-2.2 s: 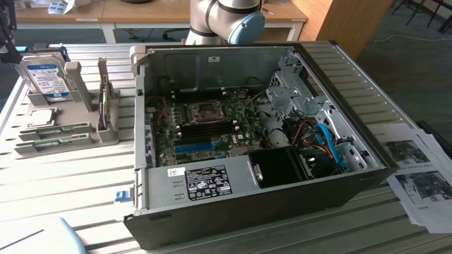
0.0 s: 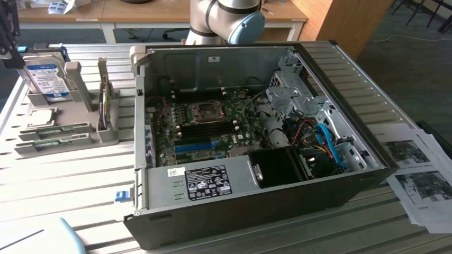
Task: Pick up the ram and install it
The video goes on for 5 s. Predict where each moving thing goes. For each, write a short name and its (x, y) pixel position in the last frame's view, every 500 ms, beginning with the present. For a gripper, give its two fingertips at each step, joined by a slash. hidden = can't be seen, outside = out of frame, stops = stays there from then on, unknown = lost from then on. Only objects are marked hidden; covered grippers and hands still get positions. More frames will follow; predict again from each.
black two-finger gripper: (16, 68)/(18, 66) (18, 72)/(20, 70) (20, 75)/(22, 73) (22, 78)/(24, 76) (24, 82)/(26, 80) (24, 82)/(26, 80) (24, 82)/(26, 80) (24, 82)/(26, 80) (26, 85)/(28, 83) (30, 91)/(32, 89) (33, 95)/(35, 93)

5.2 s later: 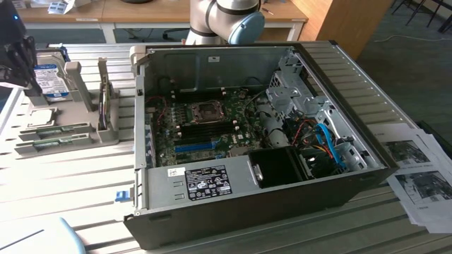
black two-finger gripper: (34, 96)/(35, 94) (36, 99)/(38, 97) (39, 102)/(40, 100) (40, 105)/(42, 103) (41, 107)/(43, 105) (42, 108)/(43, 106) (42, 110)/(44, 108) (43, 111)/(44, 109) (43, 113)/(44, 111) (42, 115)/(43, 113) (41, 118)/(42, 116)

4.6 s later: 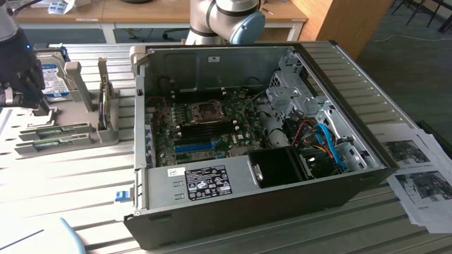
black two-finger gripper: (42, 116)/(43, 114) (41, 118)/(42, 116) (40, 121)/(41, 119) (40, 122)/(41, 120) (40, 123)/(41, 121) (40, 124)/(42, 122) stops

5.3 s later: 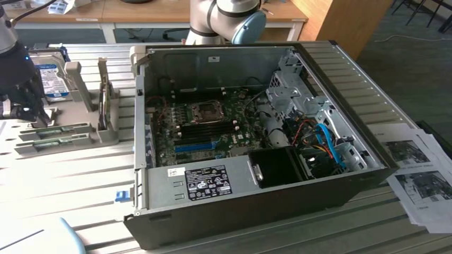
black two-finger gripper: (40, 128)/(44, 120) (40, 130)/(44, 119) (40, 130)/(44, 119) (41, 130)/(45, 120) (41, 132)/(46, 121) (43, 133)/(47, 123) (44, 135)/(48, 125) (46, 137)/(50, 126) (47, 138)/(51, 128) stops

